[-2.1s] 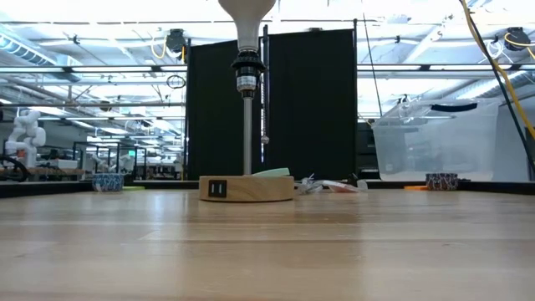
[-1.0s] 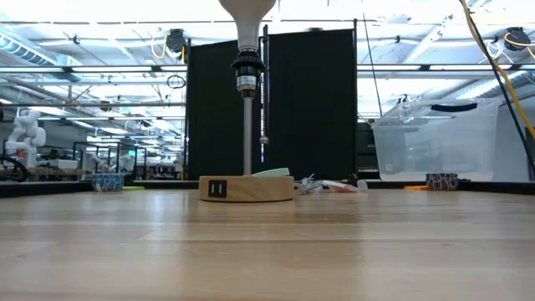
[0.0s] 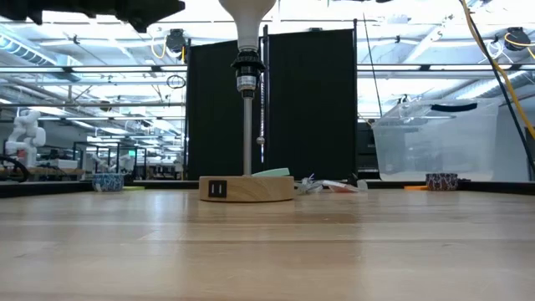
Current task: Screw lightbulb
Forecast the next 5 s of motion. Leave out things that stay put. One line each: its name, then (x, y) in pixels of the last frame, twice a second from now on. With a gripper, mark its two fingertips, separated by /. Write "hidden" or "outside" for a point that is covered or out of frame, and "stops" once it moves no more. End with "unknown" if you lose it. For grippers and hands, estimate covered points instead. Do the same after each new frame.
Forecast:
robot's left gripper: (185, 7)/outside (197, 7)/outside (199, 3)/outside outside outside outside outside (221, 14)/(221, 14) (220, 23)/(220, 23) (208, 1)/(208, 1) outside
robot's right gripper: outside (293, 10)/(293, 10) (294, 15)/(294, 15) (286, 2)/(286, 2) (285, 4)/(285, 4) (284, 3)/(284, 3) (278, 4)/(278, 4) (277, 4)/(277, 4) (275, 7)/(275, 7) (285, 5)/(285, 5) (277, 2)/(277, 2)

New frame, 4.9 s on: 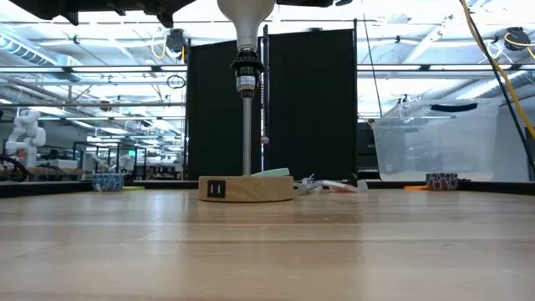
robot's left gripper: outside outside (213, 4)/(213, 4) (212, 8)/(212, 8) outside outside (214, 6)/(214, 6) outside outside outside outside
robot's right gripper: (278, 1)/(278, 1) (274, 2)/(274, 2) outside outside outside (279, 0)/(279, 0) stops

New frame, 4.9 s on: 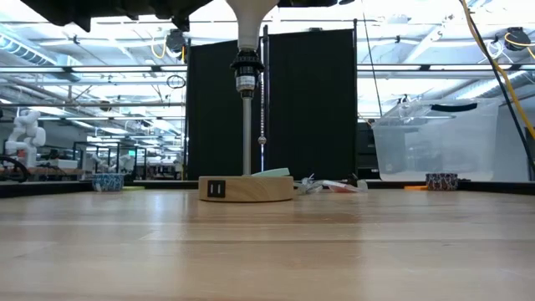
robot's left gripper: outside outside outside outside outside outside (241, 6)/(241, 6) (242, 2)/(242, 2) (242, 1)/(242, 1) outside outside
robot's right gripper: (279, 4)/(279, 4) (279, 3)/(279, 3) (279, 3)/(279, 3) (279, 3)/(279, 3) (279, 3)/(279, 3) (279, 0)/(279, 0) outside outside outside outside outside

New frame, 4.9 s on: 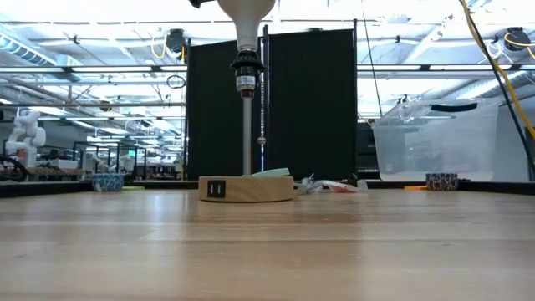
robot's left gripper: outside outside outside outside (218, 1)/(218, 1) (218, 11)/(218, 11) (211, 6)/(211, 6) outside (216, 2)/(216, 2) (217, 11)/(217, 11) (214, 6)/(214, 6)
robot's right gripper: outside outside (287, 4)/(287, 4) (280, 2)/(280, 2) (280, 2)/(280, 2) outside outside (285, 9)/(285, 9) (279, 6)/(279, 6) outside outside

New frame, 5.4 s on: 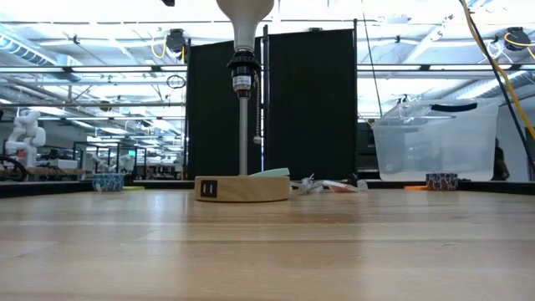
robot's left gripper: outside outside (216, 7)/(216, 7) (214, 16)/(214, 16) outside (212, 1)/(212, 1) (212, 17)/(212, 17) (211, 12)/(211, 12) outside (214, 5)/(214, 5) (214, 14)/(214, 14)
robot's right gripper: outside (279, 9)/(279, 9) outside outside (281, 7)/(281, 7) (273, 7)/(273, 7) outside outside (283, 19)/(283, 19) (276, 15)/(276, 15) outside

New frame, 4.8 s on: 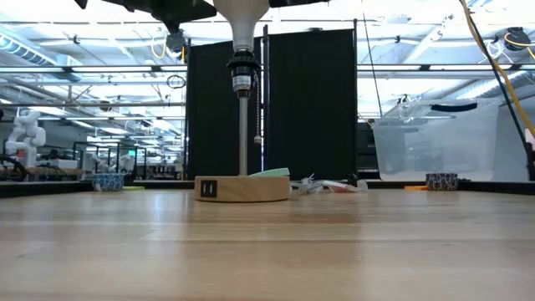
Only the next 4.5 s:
robot's left gripper: (214, 11)/(214, 11) (212, 17)/(212, 17) outside outside (216, 15)/(216, 15) (215, 25)/(215, 25) outside outside (214, 10)/(214, 10) (211, 21)/(211, 21)
robot's right gripper: (272, 5)/(272, 5) outside (278, 12)/(278, 12) (270, 6)/(270, 6) outside outside (270, 14)/(270, 14) (272, 18)/(272, 18) (269, 8)/(269, 8) (264, 6)/(264, 6)

